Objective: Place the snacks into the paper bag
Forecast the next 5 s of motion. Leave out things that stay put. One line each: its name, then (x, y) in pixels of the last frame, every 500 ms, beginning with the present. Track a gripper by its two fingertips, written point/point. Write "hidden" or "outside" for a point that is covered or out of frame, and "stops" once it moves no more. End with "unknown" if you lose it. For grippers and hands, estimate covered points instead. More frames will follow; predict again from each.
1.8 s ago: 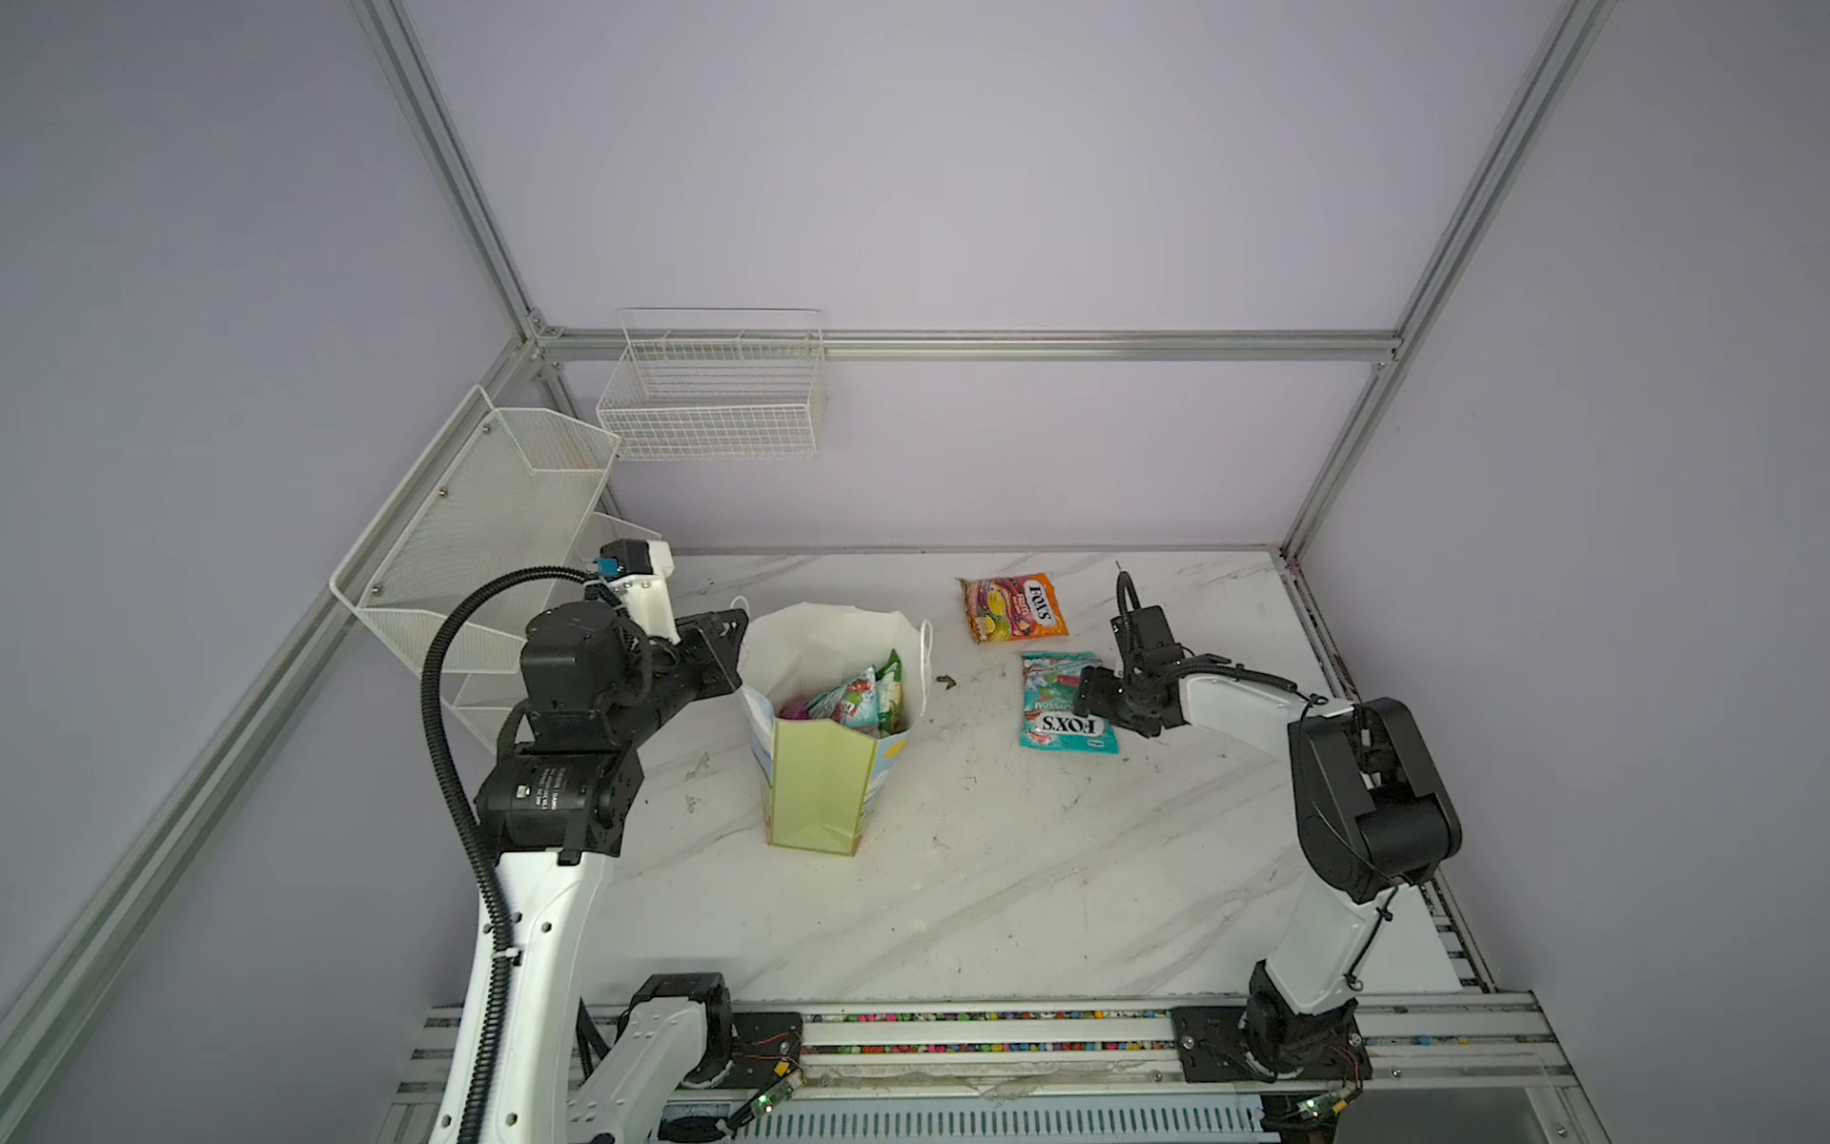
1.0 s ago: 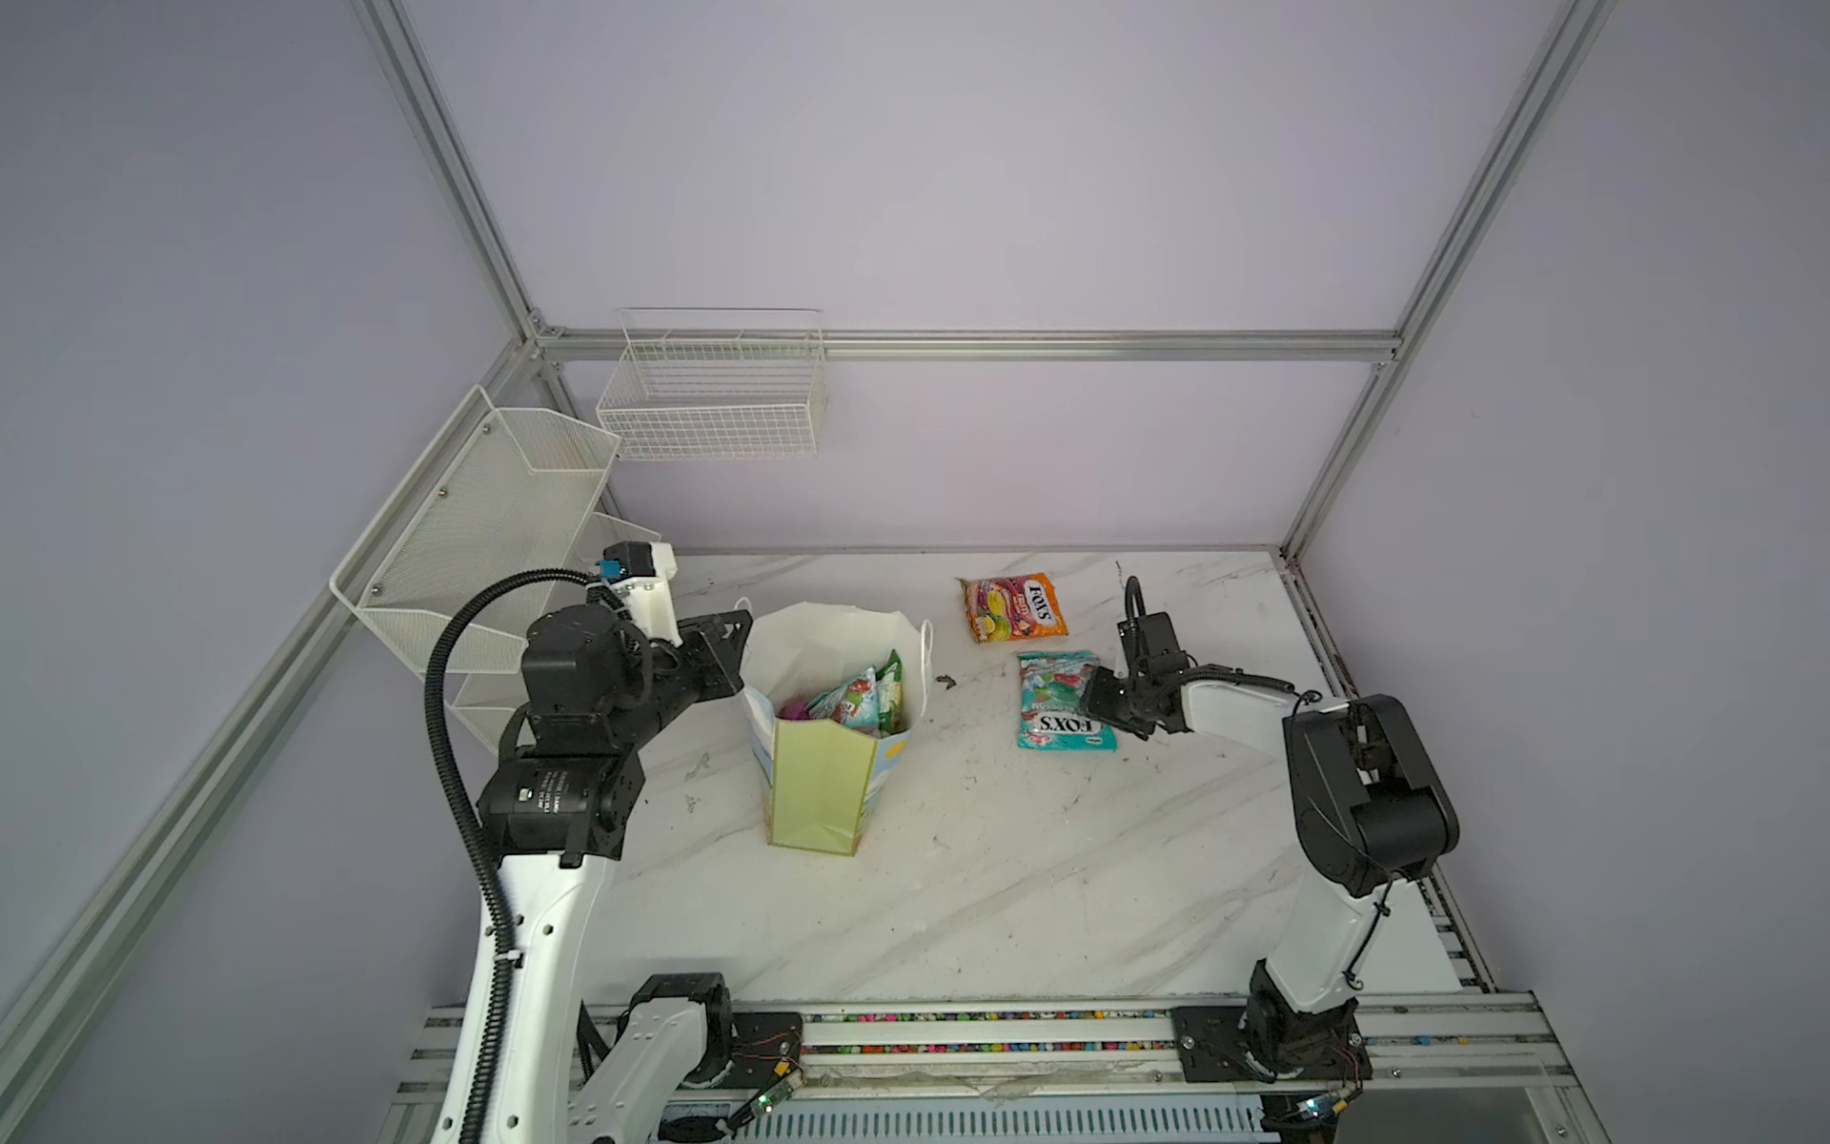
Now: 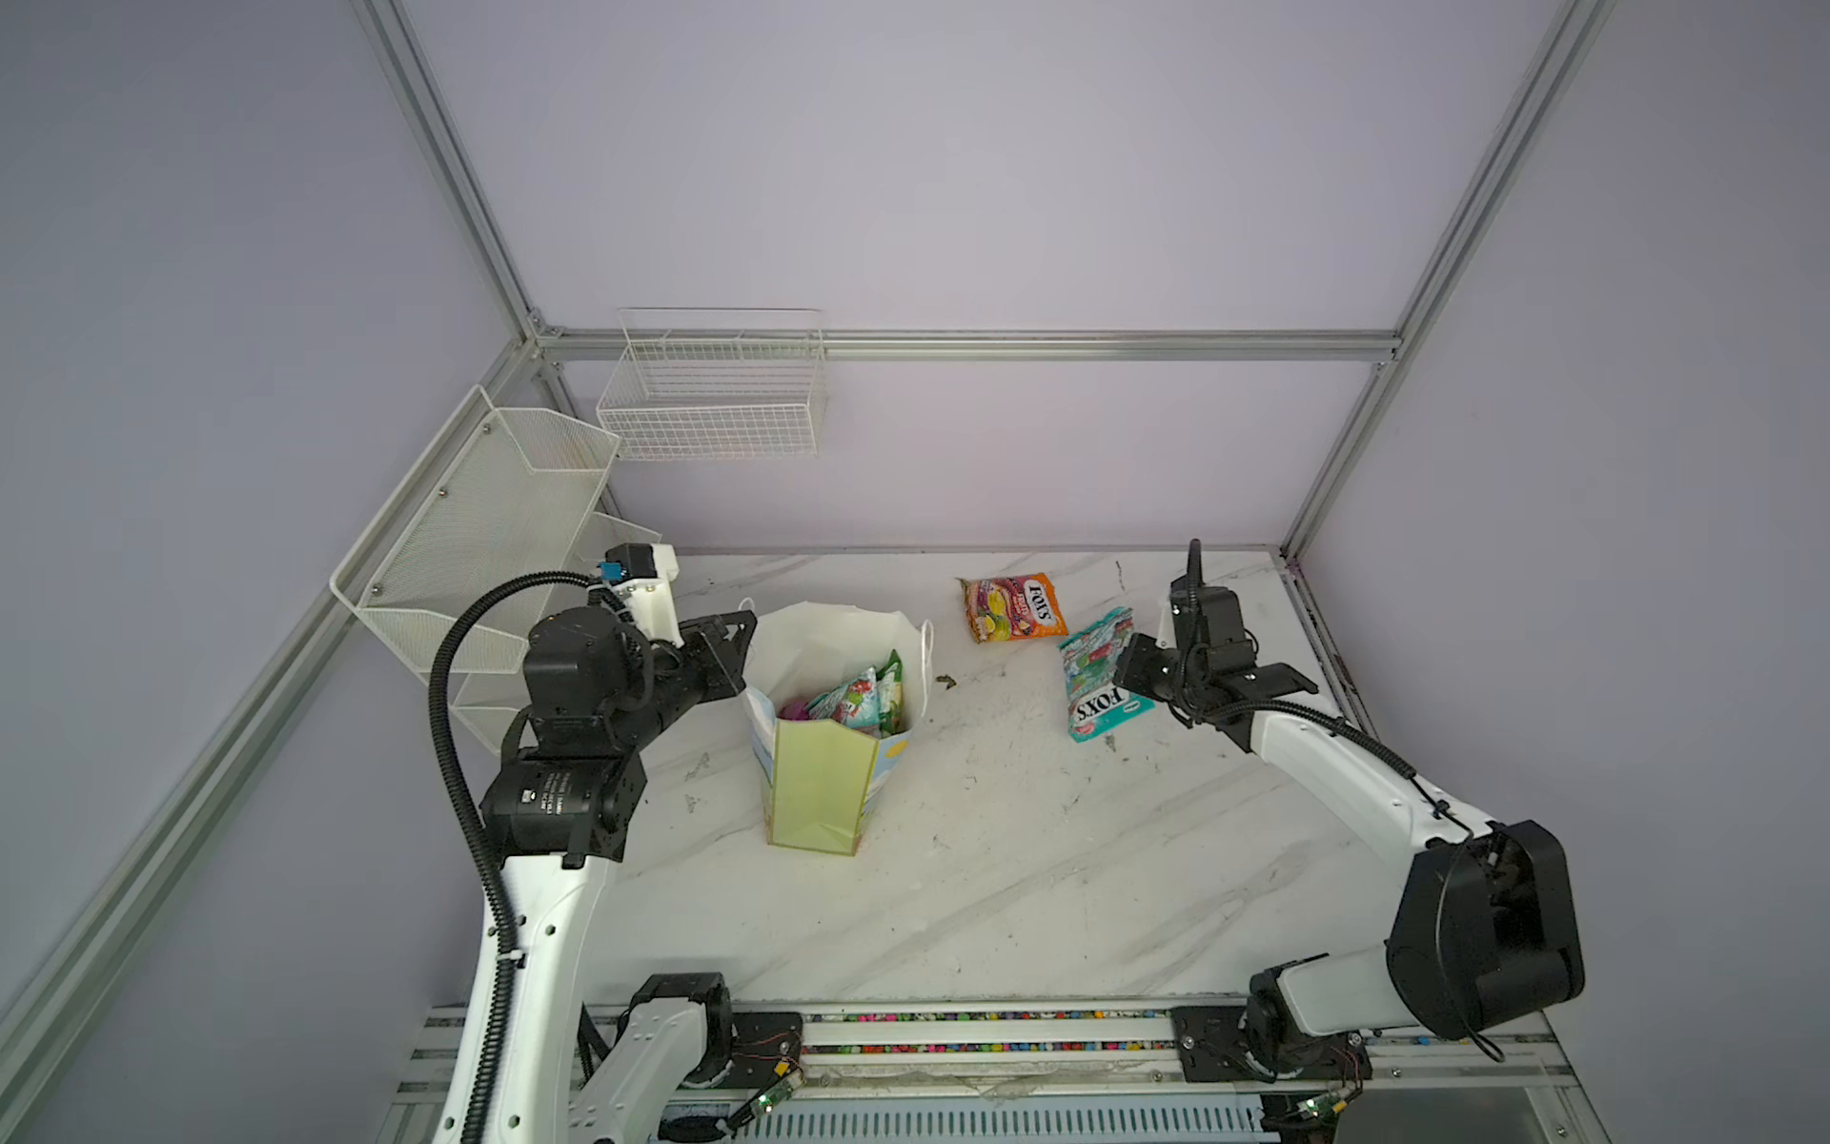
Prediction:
teal Fox's candy packet: (1107, 675) (1122, 591) (1073, 539) (956, 566) (876, 606) (858, 641) (852, 677) (858, 721) stops
robot's right gripper: (1120, 660)/(1122, 661) (1153, 592)/(1155, 593) (1132, 535)/(1135, 536) (1000, 544)/(1002, 543) (903, 603)/(906, 602) (873, 641)/(877, 639) (866, 650)/(879, 642) (855, 650)/(884, 633) (859, 641)/(905, 617) (903, 600)/(967, 579) (916, 651)/(974, 639)

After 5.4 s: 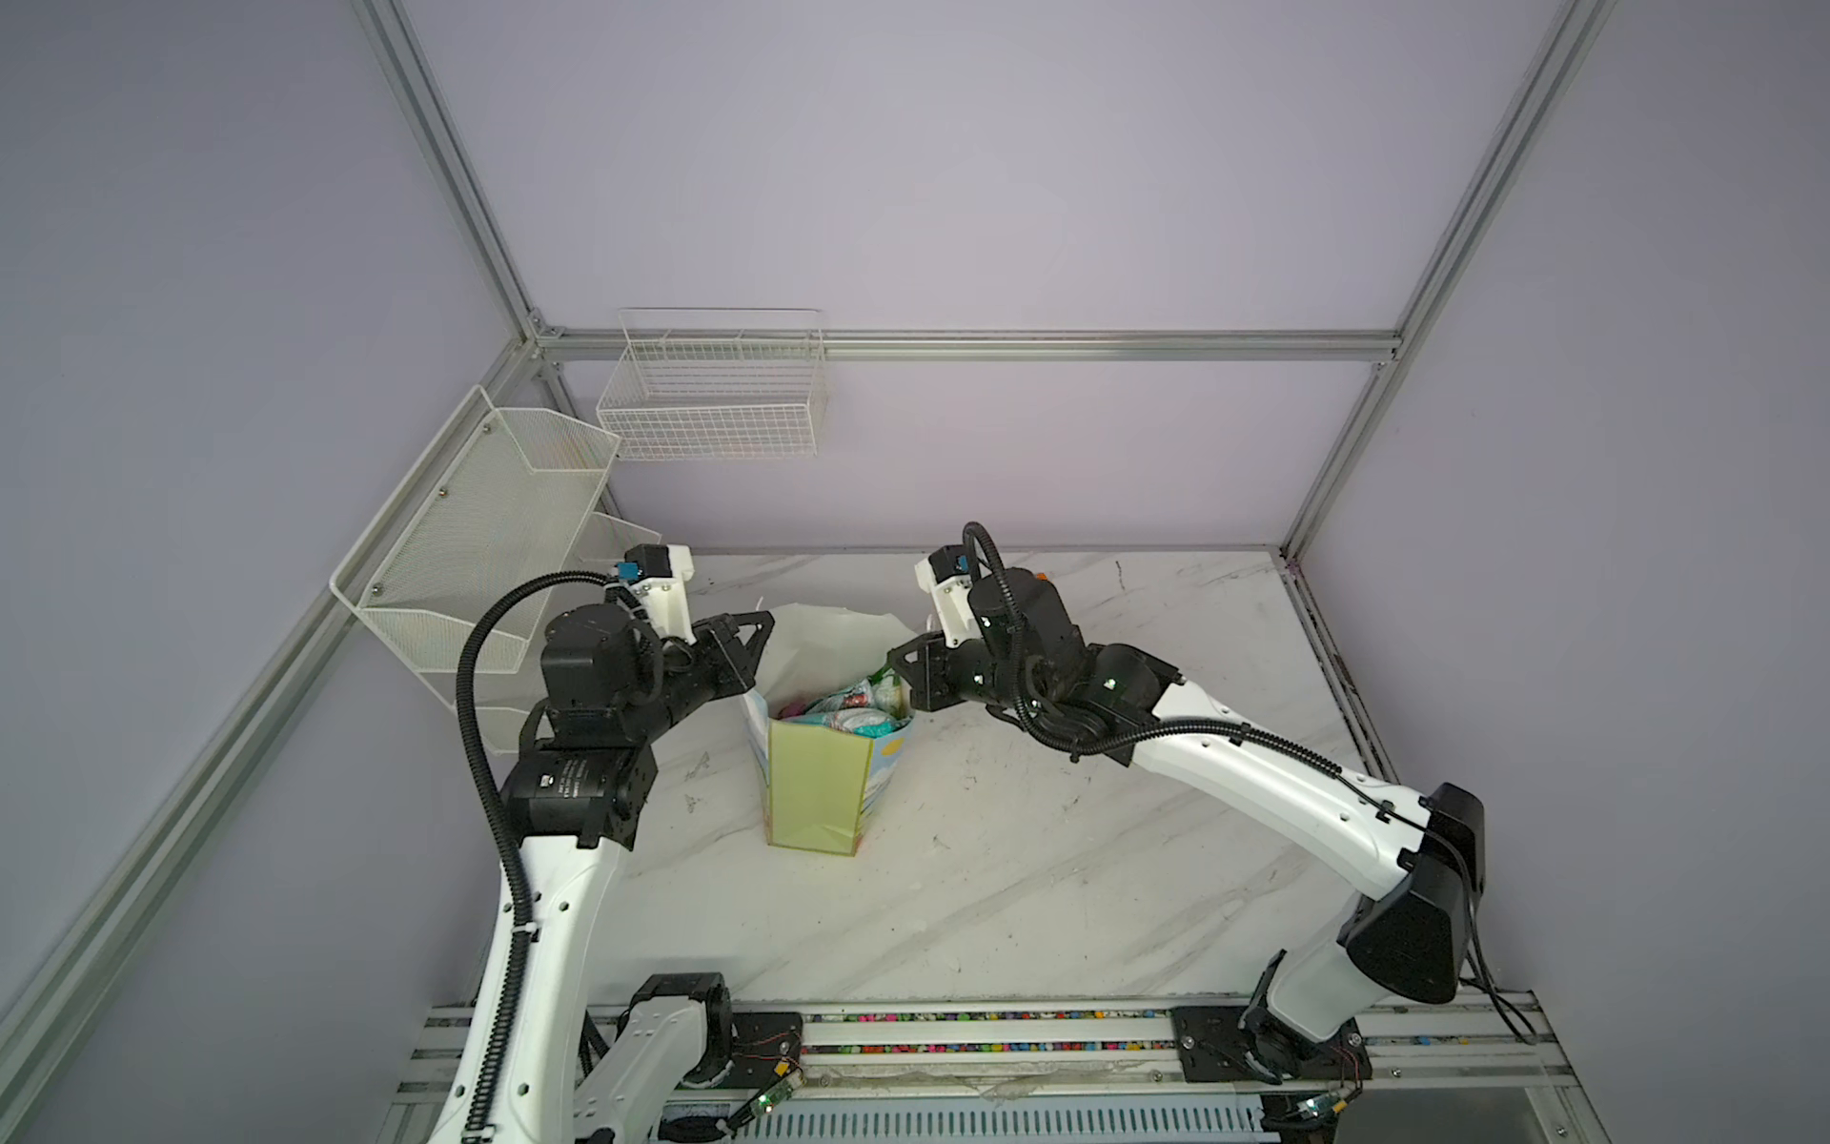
teal Fox's candy packet: (849, 718) (871, 723) (891, 731) (906, 737) (906, 735) (897, 732) (857, 739) (830, 776) stops
paper bag with green side: (832, 726) (854, 727) (873, 733) (890, 738) (892, 738) (884, 729) (848, 714) (822, 740) stops
robot's left gripper: (770, 618)/(771, 618) (780, 593)/(782, 593) (791, 597)/(792, 596) (798, 614)/(800, 614) (788, 616)/(790, 615) (776, 586)/(777, 585) (776, 551)/(778, 551) (794, 615)/(795, 615) stops
robot's right gripper: (887, 658)/(890, 657) (898, 627)/(900, 626) (916, 651)/(920, 650) (938, 662)/(971, 648) (984, 654)/(1038, 637) (1046, 597)/(1125, 595) (1097, 566)/(1173, 583) (1047, 602)/(1119, 613) (1061, 601)/(1123, 619) (1038, 602)/(1088, 619) (1028, 615)/(1069, 630)

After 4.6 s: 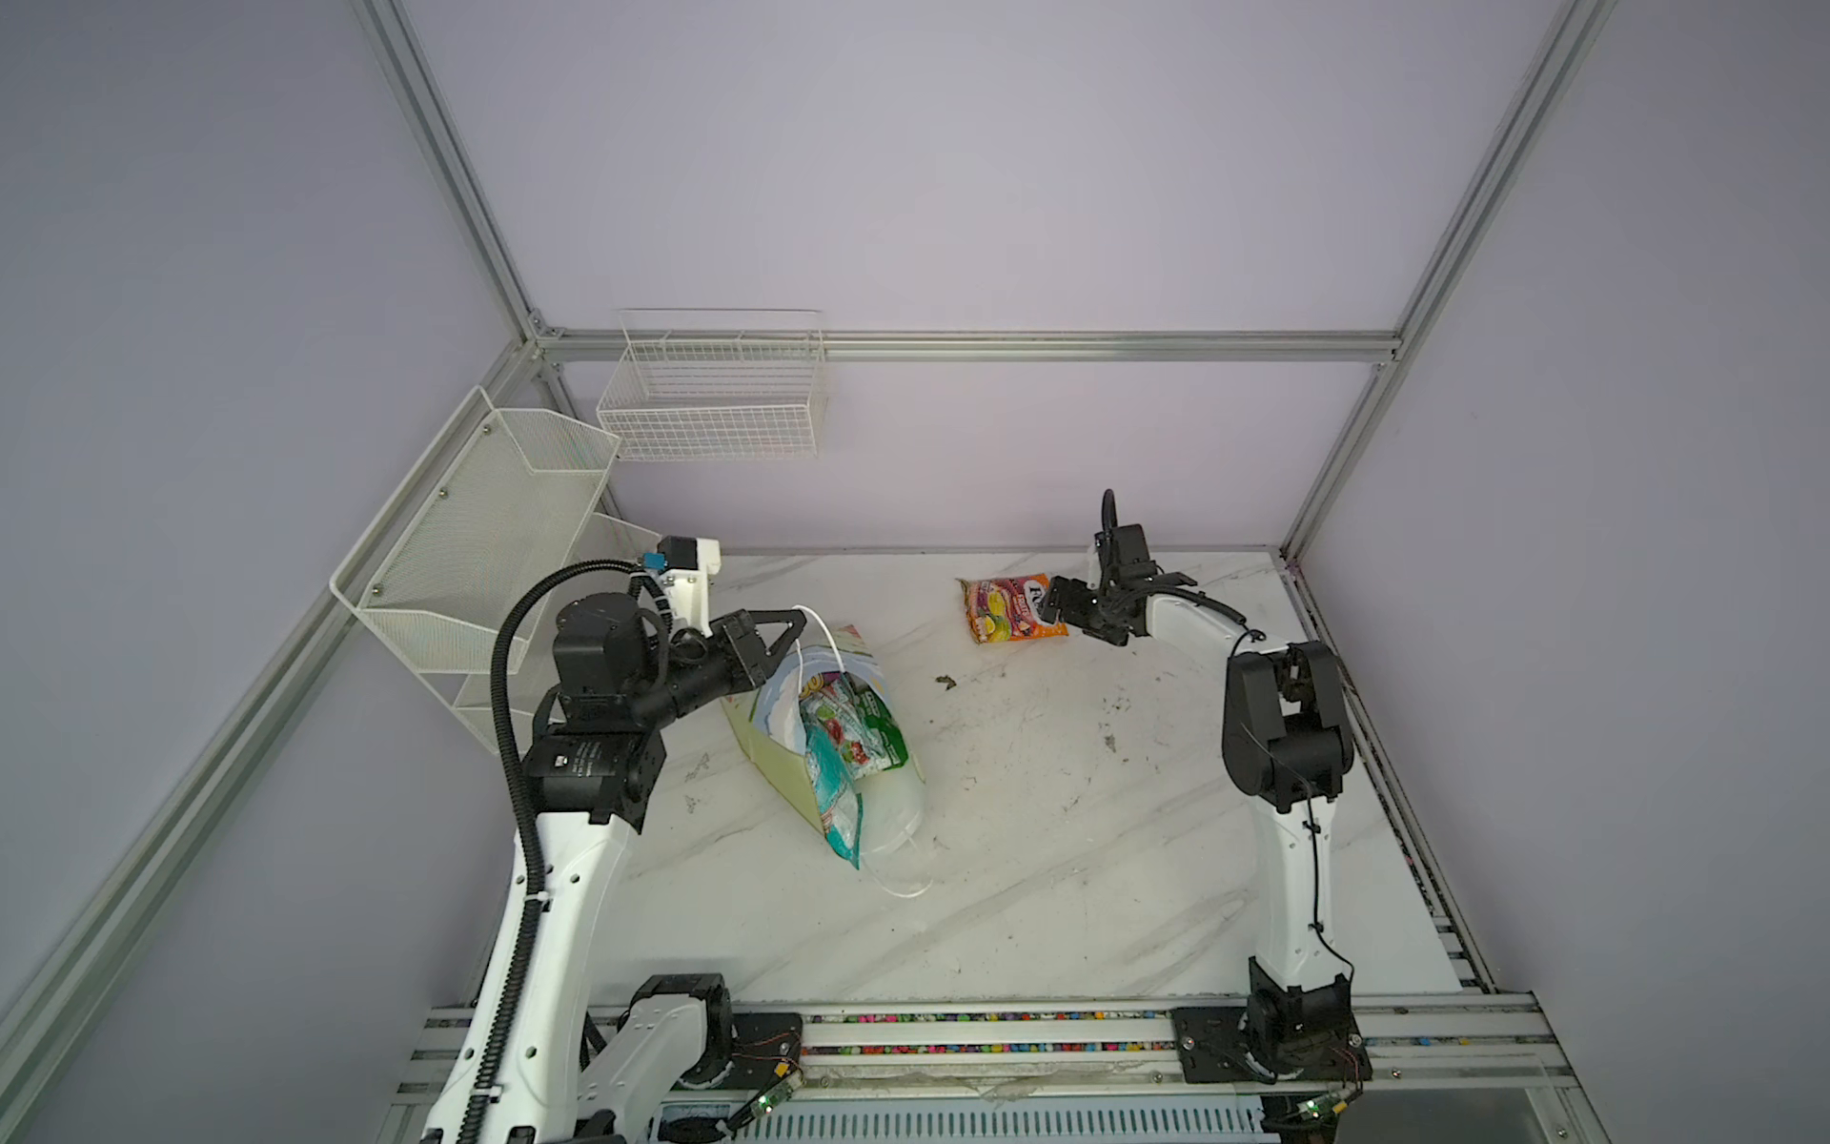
teal Fox's candy packet: (832, 781) (832, 781) (832, 779) (854, 766) (871, 744) (872, 733) (863, 723) (853, 709) (844, 700) stops
orange Fox's candy packet: (1012, 606) (1009, 606) (1001, 604) (1060, 583) (1094, 549) (1054, 525) (1018, 530) (969, 550) (911, 576) (870, 594) (852, 604)
paper bag with green side: (823, 744) (823, 744) (823, 744) (834, 735) (844, 719) (846, 710) (841, 698) (833, 687) stops
robot's left gripper: (801, 616)/(802, 615) (801, 617)/(802, 617) (799, 612)/(801, 612) (805, 603)/(807, 602) (806, 569)/(808, 568) (796, 556)/(797, 555) (762, 550)/(763, 549) (727, 545)/(728, 545) (713, 551)/(714, 550) (705, 555)/(706, 555) (696, 558)/(698, 557)
robot's right gripper: (1037, 606)/(1086, 623) (1027, 616)/(1065, 630) (1034, 626)/(1036, 627) (1050, 592)/(1052, 592) (1090, 520)/(1091, 521) (1057, 510)/(1058, 510) (1014, 511)/(1015, 511) (968, 527)/(969, 527) (892, 555)/(893, 554) (853, 573)/(854, 572) (831, 580)/(833, 579)

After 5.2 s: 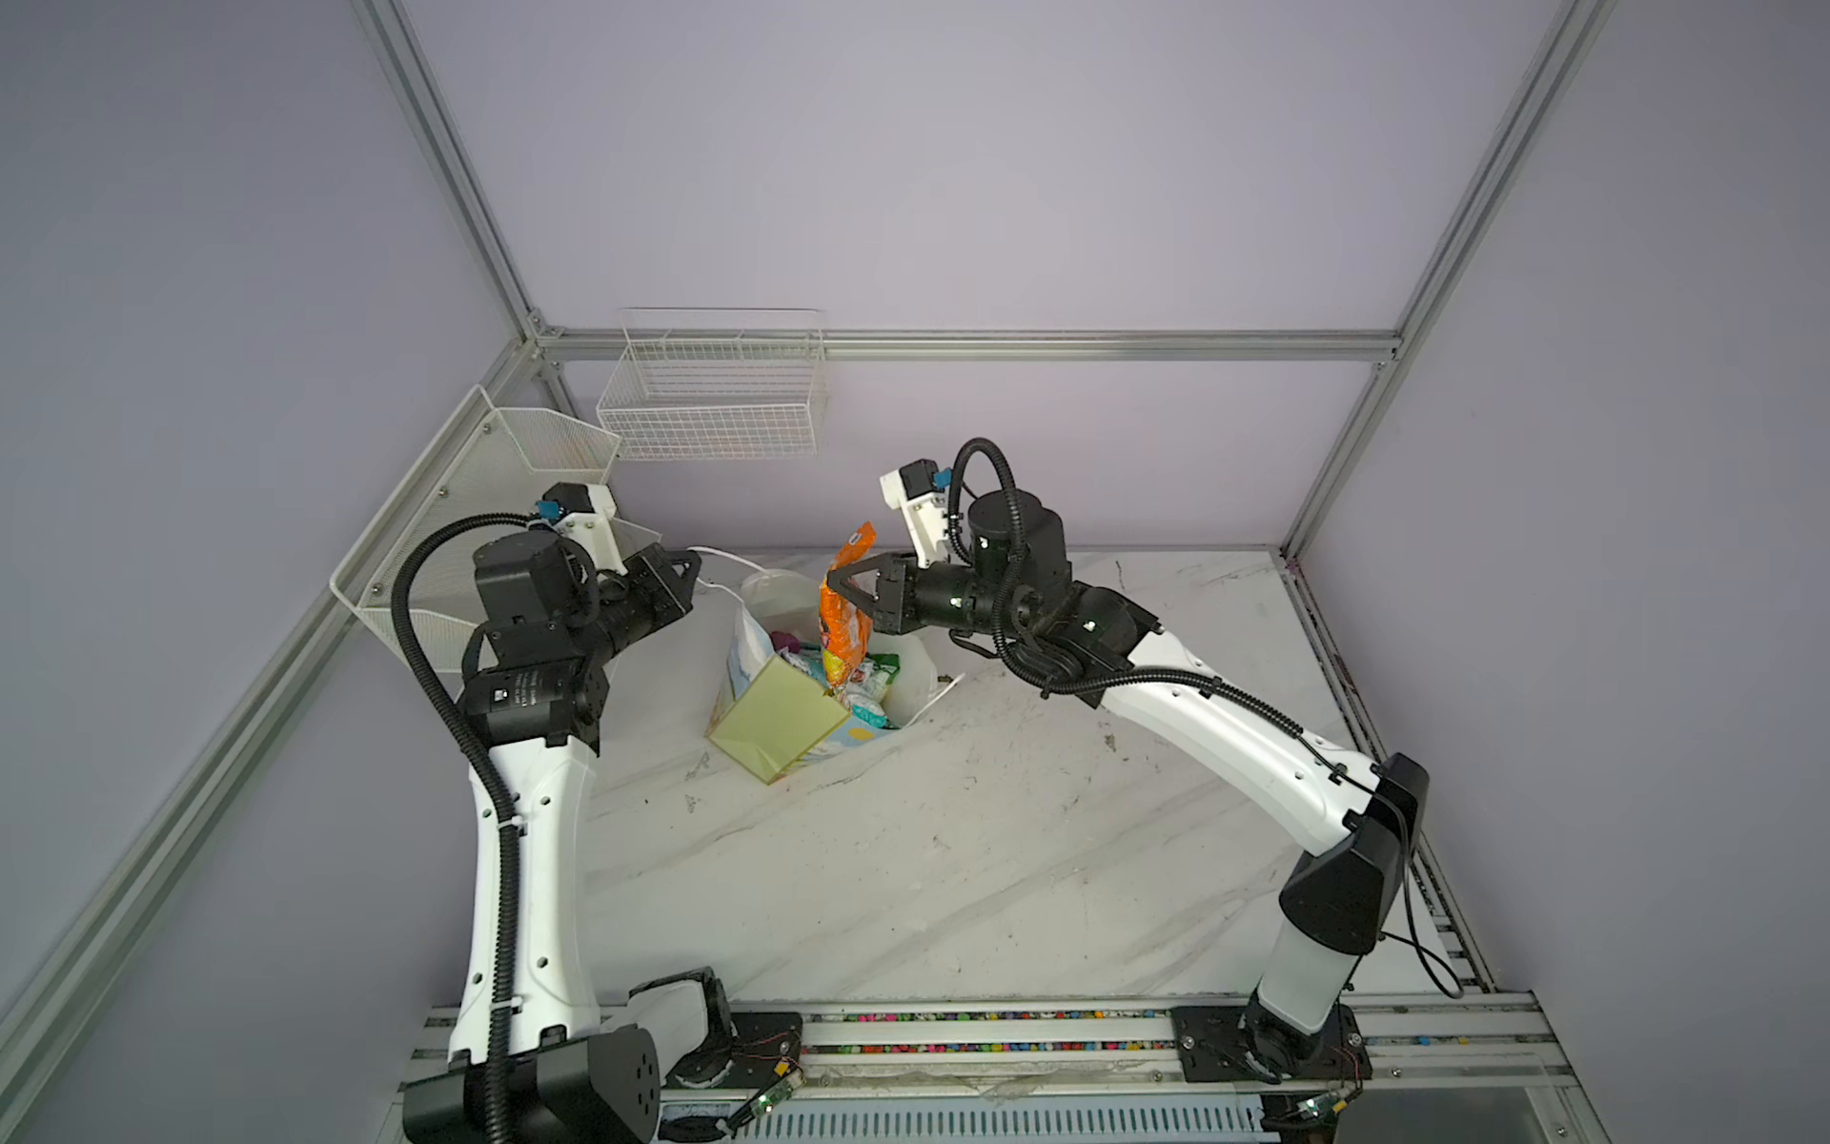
teal Fox's candy packet: (835, 698) (832, 695) hidden hidden (815, 729) (791, 734) (768, 738) stops
orange Fox's candy packet: (849, 606) (845, 616) (834, 625) (835, 647) (878, 721) (853, 739) (828, 757) stops
paper bag with green side: (823, 681) (815, 681) (809, 683) (801, 687) (789, 704) (775, 704) (760, 704) stops
robot's right gripper: (826, 581)/(828, 581) (836, 571)/(838, 571) (836, 546)/(838, 546) (774, 594)/(802, 602) (807, 579)/(854, 588) (902, 642)/(939, 649) (851, 808)/(876, 803) (836, 820)/(862, 831) (830, 822)/(850, 838) (822, 834)/(837, 848) (828, 835)/(829, 837)

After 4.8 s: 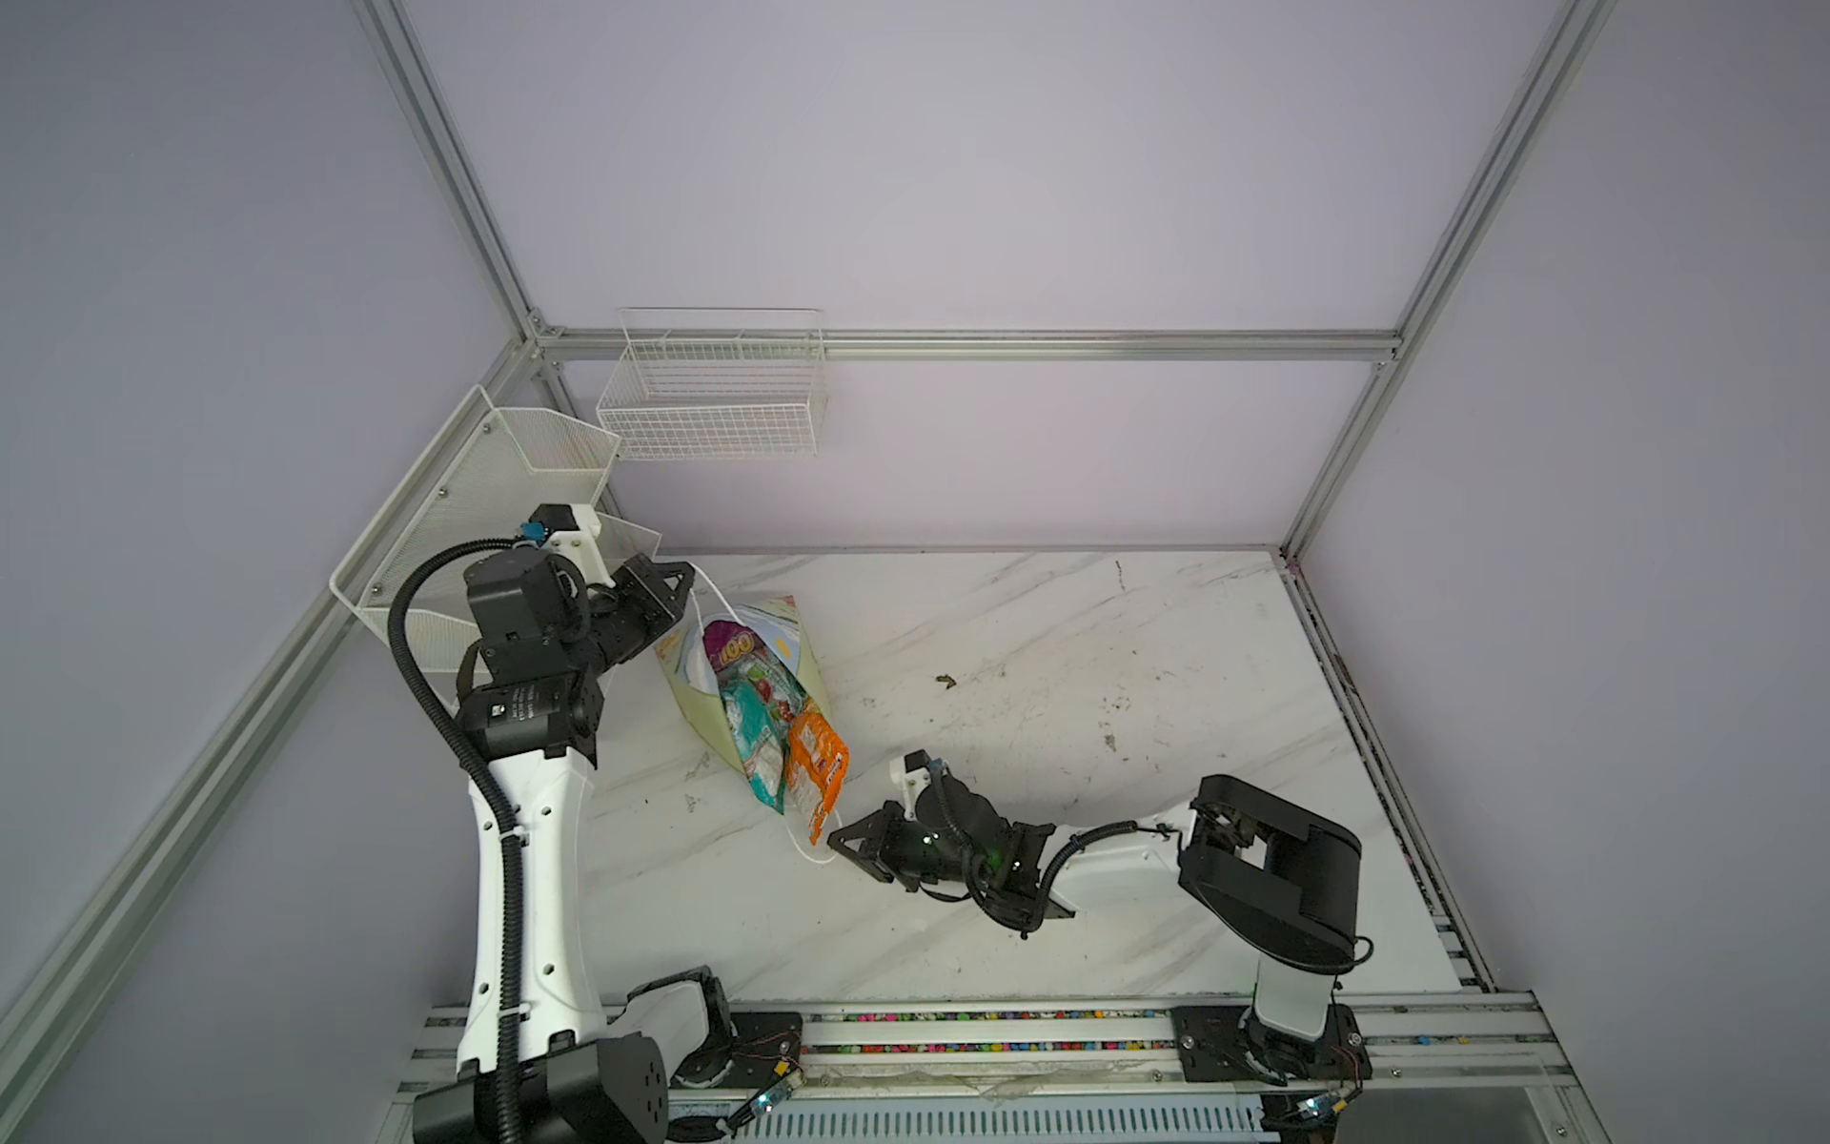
teal Fox's candy packet: (755, 741) (761, 744) hidden (866, 718) (917, 707) (953, 680) (960, 666) stops
orange Fox's candy packet: (818, 769) (823, 761) (854, 701) (850, 671) (888, 675) (927, 662) (940, 648) (950, 646) stops
paper bag with green side: (752, 704) (758, 712) (827, 738) (849, 708) (894, 707) (934, 699) (947, 686) stops
robot's left gripper: (688, 568)/(689, 567) (693, 563)/(694, 562) (735, 566)/(736, 565) (751, 568)/(752, 568) (816, 601)/(818, 600) (881, 615)/(882, 614) (887, 609)/(891, 607) (875, 613)/(903, 605) (847, 589)/(895, 581) (724, 568)/(805, 555) (650, 649)/(739, 625)
robot's right gripper: (829, 843)/(831, 844) (831, 793)/(832, 795) (870, 636)/(872, 636) (904, 659)/(907, 660) (948, 596)/(951, 596) (997, 568)/(999, 569) (1002, 563)/(1005, 564) (989, 559)/(1012, 567) (1003, 547)/(1043, 557) (1102, 526)/(1174, 535) (1192, 632)/(1267, 645)

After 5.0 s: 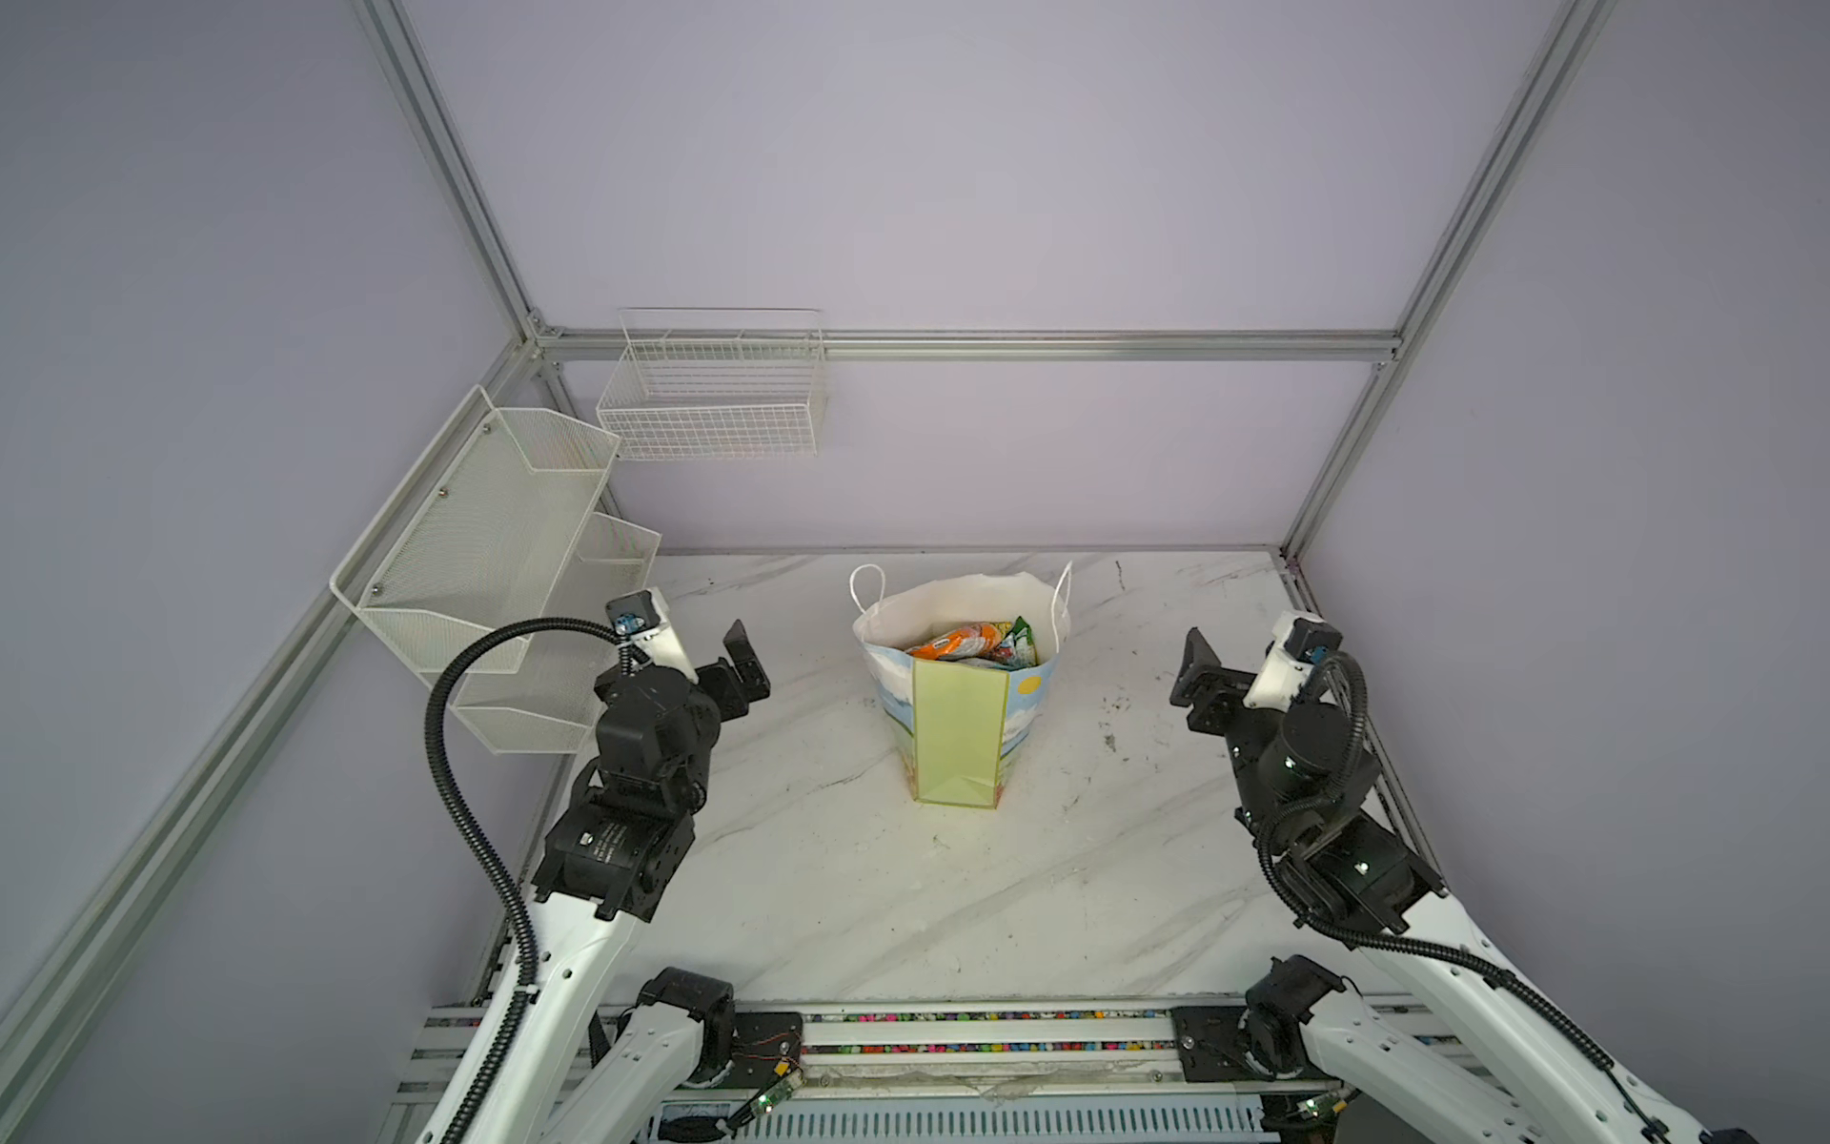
robot's left gripper: (650, 649)/(739, 625) (643, 723)/(726, 695) (651, 780)/(728, 755) (652, 764)/(729, 737) (661, 742)/(736, 715) (660, 733)/(735, 704) (677, 728)/(752, 708) (708, 721)/(782, 718) (703, 720)/(777, 717) (674, 706)/(746, 695) (679, 715)/(750, 702)
robot's right gripper: (1193, 632)/(1267, 645) (1207, 689)/(1285, 710) (1225, 733)/(1300, 762) (1220, 725)/(1295, 752) (1225, 710)/(1293, 735) (1181, 709)/(1254, 725) (1147, 712)/(1217, 714) (1140, 702)/(1209, 701) (1167, 650)/(1236, 661) (1172, 656)/(1240, 669) (1189, 663)/(1257, 681)

